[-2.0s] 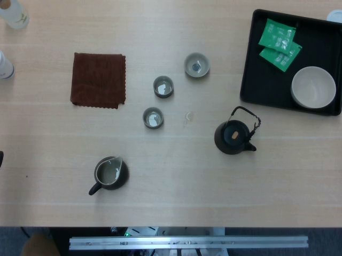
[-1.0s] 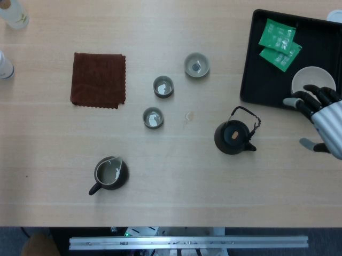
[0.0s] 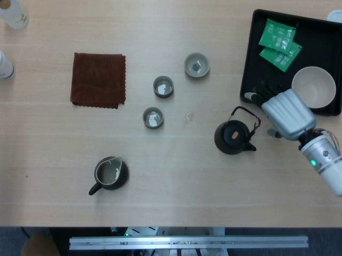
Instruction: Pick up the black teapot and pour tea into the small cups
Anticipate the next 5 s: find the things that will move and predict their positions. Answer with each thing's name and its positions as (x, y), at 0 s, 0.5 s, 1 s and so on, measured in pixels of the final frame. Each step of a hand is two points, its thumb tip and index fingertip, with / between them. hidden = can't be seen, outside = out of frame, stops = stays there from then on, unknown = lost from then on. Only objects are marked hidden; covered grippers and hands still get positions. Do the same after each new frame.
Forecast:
black teapot: (235, 135) (233, 134) (221, 132) (217, 132) (217, 132) (217, 132) (217, 136) (221, 144) (227, 148) stops
five-fingered robot hand: (268, 131)/(245, 95) (254, 126)/(233, 95) (235, 119)/(213, 84) (229, 123)/(205, 89) (207, 137)/(188, 99) (206, 139)/(189, 101) (206, 152)/(186, 116) (211, 171)/(187, 136) (218, 181)/(192, 146) (216, 173)/(190, 137) (207, 168)/(182, 135)

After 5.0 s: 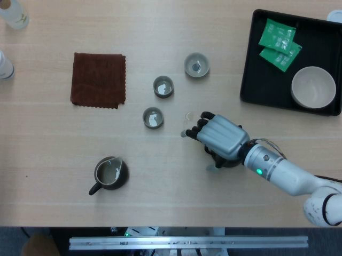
black teapot: (227, 148) (231, 150) (236, 152) (237, 153) (237, 153) (233, 152) (221, 156) (217, 158) (218, 157) (226, 157) (235, 157)
five-fingered robot hand: (207, 168)/(182, 135) (217, 166)/(192, 132) (238, 169)/(215, 131) (248, 165)/(227, 128) (243, 159)/(223, 123) (225, 158)/(204, 124) (206, 164)/(181, 130) (199, 172)/(173, 138) (192, 190)/(161, 160) (206, 196)/(174, 165) (219, 194)/(186, 164)

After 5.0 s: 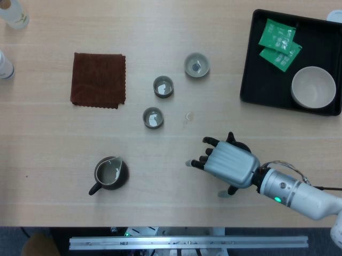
black teapot: (235, 157) (238, 155) (238, 155) (238, 155) (238, 155) (234, 152) (224, 147) (217, 143) (214, 142) stops
five-fingered robot hand: (219, 194)/(186, 164) (237, 183)/(207, 149) (258, 182)/(232, 145) (261, 172)/(234, 130) (272, 170)/(244, 125) (263, 159)/(235, 115) (253, 141)/(228, 96) (246, 129)/(222, 83) (244, 131)/(225, 95) (238, 138)/(222, 109) (227, 138)/(212, 110)

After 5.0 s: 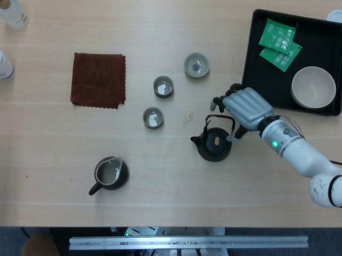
black teapot: (214, 142) (214, 142) (215, 145) (215, 146) (215, 147) (215, 147) (216, 147) (217, 147) (209, 141) (212, 137) (225, 126)
five-fingered robot hand: (227, 138)/(212, 110) (221, 143)/(207, 117) (222, 149)/(209, 124) (220, 155)/(208, 129) (219, 156)/(208, 130) (219, 159)/(207, 134) (223, 160)/(215, 133) (222, 157)/(219, 142) (215, 158)/(217, 146) (215, 152)/(221, 139) (217, 134)/(235, 123)

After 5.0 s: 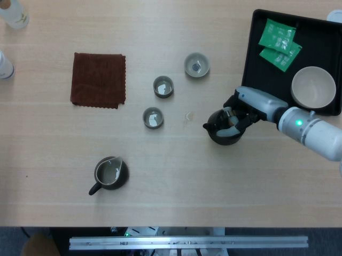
black teapot: (225, 126) (236, 122) (237, 113) (229, 106) (214, 95) (203, 79) (192, 73) (186, 70) stops
five-fingered robot hand: (217, 134)/(235, 123) (224, 116)/(245, 116) (227, 107)/(246, 110) (215, 100)/(233, 103) (196, 90)/(213, 93) (184, 76)/(199, 80) (170, 70)/(185, 74) (161, 72)/(175, 73) (158, 74)/(173, 74) stops

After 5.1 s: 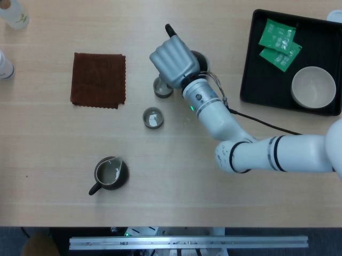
black teapot: (188, 68) (189, 70) (187, 75) (186, 80) (206, 100) (220, 114) (221, 120) stops
five-fingered robot hand: (160, 75)/(174, 74) (163, 76)/(177, 74) (164, 79)/(178, 78) (166, 78)/(181, 80) (192, 96)/(208, 98) (210, 113)/(224, 112) (213, 122)/(226, 121) (214, 126)/(224, 123) (215, 125)/(210, 110) (239, 115)/(230, 86) (299, 113)/(292, 79)

